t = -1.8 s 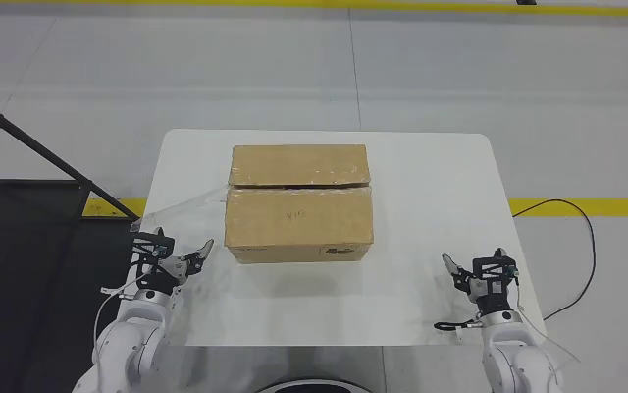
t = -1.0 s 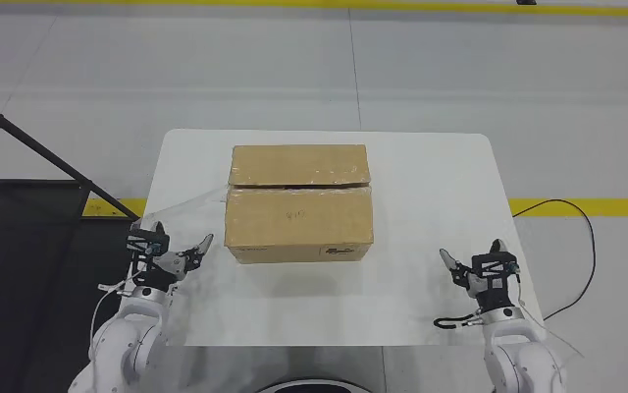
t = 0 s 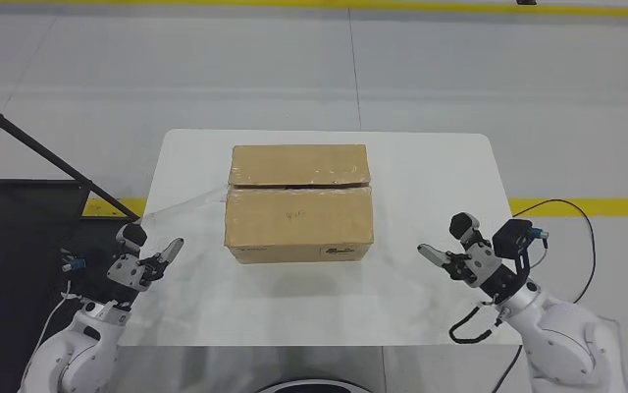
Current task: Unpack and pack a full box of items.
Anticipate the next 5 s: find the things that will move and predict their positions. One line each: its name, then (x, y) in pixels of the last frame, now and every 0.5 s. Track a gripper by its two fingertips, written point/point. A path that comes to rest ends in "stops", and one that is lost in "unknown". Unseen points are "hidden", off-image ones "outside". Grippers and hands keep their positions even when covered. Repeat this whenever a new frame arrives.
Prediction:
cardboard box: (299, 203) (299, 203) (299, 203) (299, 203) (299, 203) (299, 204) (299, 211) (299, 216) stops
robot's left gripper: (129, 225)/(181, 241) (140, 205)/(180, 216) (140, 208)/(167, 214) (142, 210)/(168, 217) (147, 210)/(172, 217) (157, 208)/(186, 220) (183, 224)/(222, 250) (199, 241)/(238, 276) stops
robot's right gripper: (416, 250)/(456, 216) (408, 225)/(431, 201) (392, 200)/(395, 189) (377, 191)/(376, 187) (384, 191)/(369, 187) (390, 237)/(357, 217) (352, 297)/(344, 259) (385, 264)/(355, 231) (378, 246)/(351, 224) (361, 176)/(348, 201) (347, 156)/(342, 186)

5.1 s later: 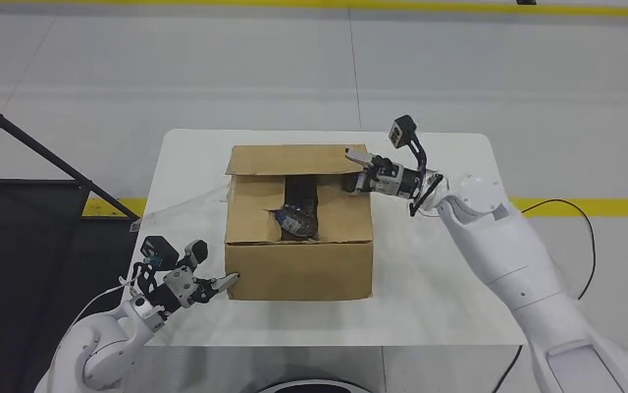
cardboard box: (299, 216) (299, 201) (299, 201) (299, 209) (299, 207) (299, 204) (299, 202) (299, 202) (299, 202) (298, 202) (290, 200)
robot's left gripper: (199, 241)/(238, 276) (199, 241)/(238, 276) (199, 241)/(238, 276) (199, 241)/(238, 276) (182, 229)/(219, 257) (167, 224)/(205, 245) (172, 223)/(213, 246) (187, 222)/(230, 251) (196, 213)/(244, 235) (186, 211)/(234, 227) (158, 216)/(203, 223)
robot's right gripper: (348, 149)/(342, 179) (352, 106)/(357, 134) (342, 95)/(358, 123) (336, 98)/(357, 129) (307, 101)/(321, 126) (274, 152)/(296, 180) (263, 151)/(280, 184) (246, 131)/(258, 164) (234, 131)/(246, 161) (235, 141)/(243, 164) (249, 150)/(254, 162)

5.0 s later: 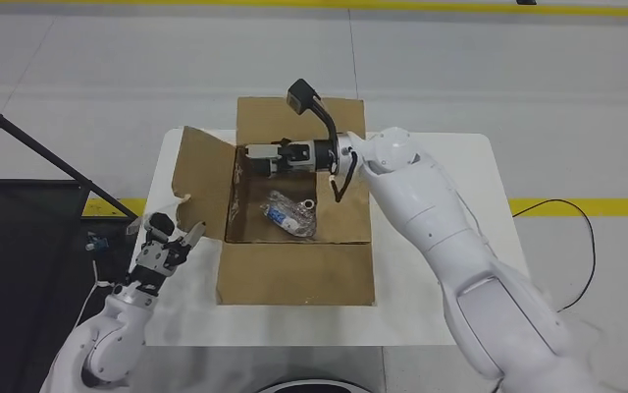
robot's left gripper: (158, 216)/(203, 223) (143, 217)/(188, 219) (143, 218)/(188, 219) (123, 206)/(171, 212) (127, 177)/(180, 210) (242, 170)/(297, 206) (256, 167)/(313, 199) (292, 189)/(326, 188) (301, 205)/(337, 192) (315, 209)/(349, 195) (318, 204)/(351, 193)
robot's right gripper: (249, 150)/(254, 162) (271, 180)/(274, 175) (274, 182)/(277, 175) (283, 189)/(286, 179) (305, 228)/(304, 194) (363, 262)/(356, 216) (390, 263)/(380, 218) stops

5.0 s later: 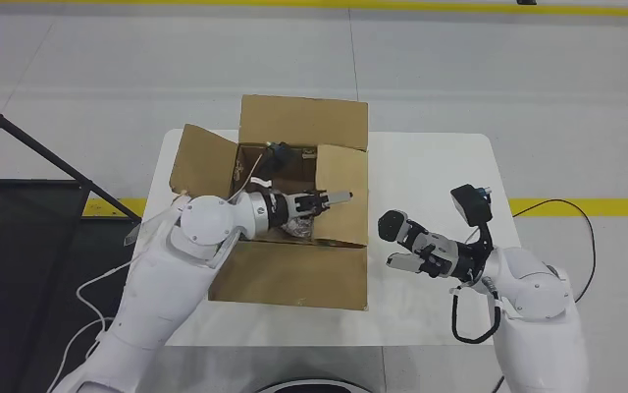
robot's left gripper: (318, 204)/(351, 193) (349, 197)/(387, 192) (382, 201)/(429, 200) (387, 209)/(437, 207) (371, 182)/(420, 185) (249, 161)/(265, 159) (164, 196)/(150, 190) (164, 197)/(149, 190) (157, 185)/(137, 170) (161, 187)/(144, 173) (171, 189)/(159, 175)
robot's right gripper: (390, 263)/(380, 218) (423, 268)/(415, 220) (469, 279)/(456, 235) (476, 281)/(463, 239) (465, 277)/(463, 227) (379, 238)/(415, 191) (306, 203)/(355, 172) (305, 203)/(354, 172) (299, 203)/(342, 165) (304, 204)/(337, 174) (316, 209)/(336, 191)

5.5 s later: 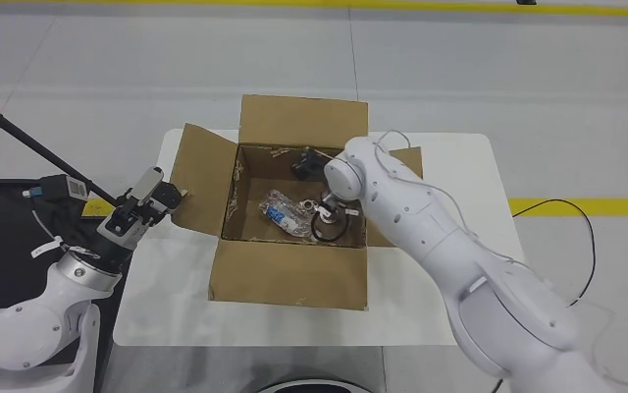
large silver ring: (329, 215) (329, 215) (329, 215) (328, 215) (325, 212) (321, 205) (320, 197) (322, 191) (323, 184) (340, 176) (434, 178)
robot's right gripper: (319, 213)/(337, 198) (323, 214)/(339, 202) (326, 213)/(338, 204) (325, 216)/(337, 207) (327, 209)/(328, 209) (322, 200)/(323, 200) (316, 191)/(317, 191) (323, 179)/(323, 179) (325, 177)/(326, 176) (332, 170)/(333, 170) (453, 164)/(454, 164)

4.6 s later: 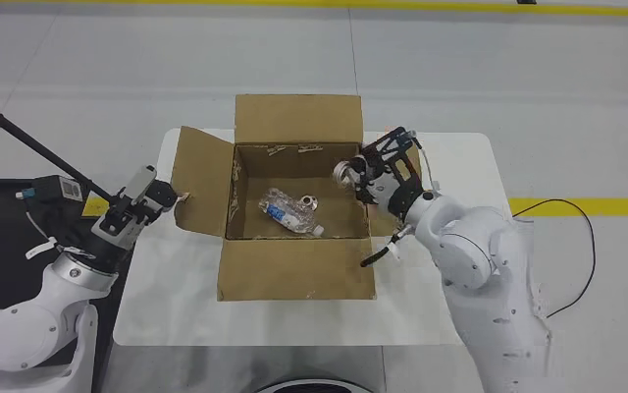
large silver ring: (344, 174) (456, 179) (458, 186) (459, 193) (458, 193) (459, 198) (455, 205) stops
robot's left gripper: (165, 187)/(148, 170) (175, 189)/(160, 172) (178, 190)/(165, 170) (181, 188)/(171, 168) stops
robot's right gripper: (345, 167)/(346, 167) (461, 174)/(462, 174) (467, 194)/(468, 194) (465, 190)/(466, 190) (462, 190)/(463, 190) (466, 196)/(467, 196) (461, 204)/(462, 204) (453, 207)/(465, 206) (446, 203)/(469, 201) (435, 183)/(481, 185) (418, 182)/(444, 180)

